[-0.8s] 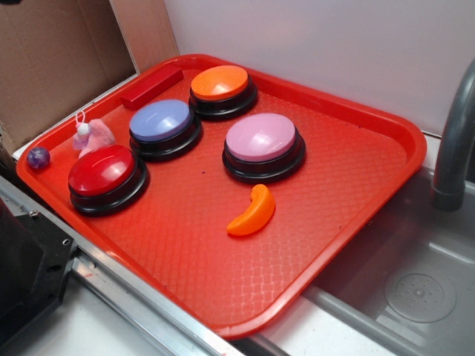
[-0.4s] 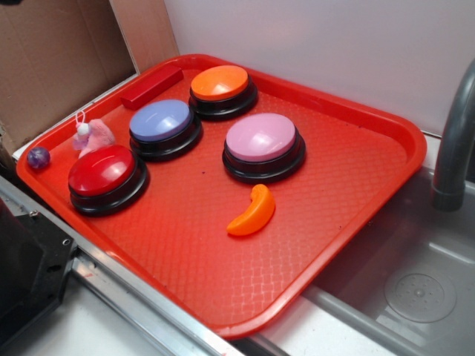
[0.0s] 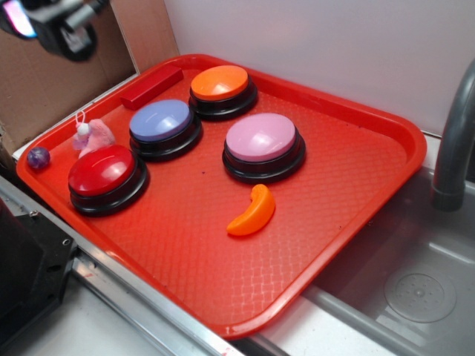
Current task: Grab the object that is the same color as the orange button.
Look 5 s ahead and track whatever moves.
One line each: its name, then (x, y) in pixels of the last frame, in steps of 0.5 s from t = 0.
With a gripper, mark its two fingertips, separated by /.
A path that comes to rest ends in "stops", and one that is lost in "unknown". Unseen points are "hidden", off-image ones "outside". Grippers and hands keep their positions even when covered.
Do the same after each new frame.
orange crescent-shaped toy: (255, 214) (255, 214) (255, 214) (258, 215) (262, 217) (266, 218) (271, 220) (274, 222) (231, 182) (172, 120) (124, 54)
robot's right gripper: (41, 38)/(79, 52) (144, 122)/(185, 145) (219, 188)/(259, 219) (245, 221)/(284, 260) (255, 220)/(298, 255) (259, 215)/(304, 248) (263, 221)/(304, 250) (271, 226)/(297, 244) (234, 204)/(260, 219) (176, 116)/(205, 124) (115, 38)/(143, 37)

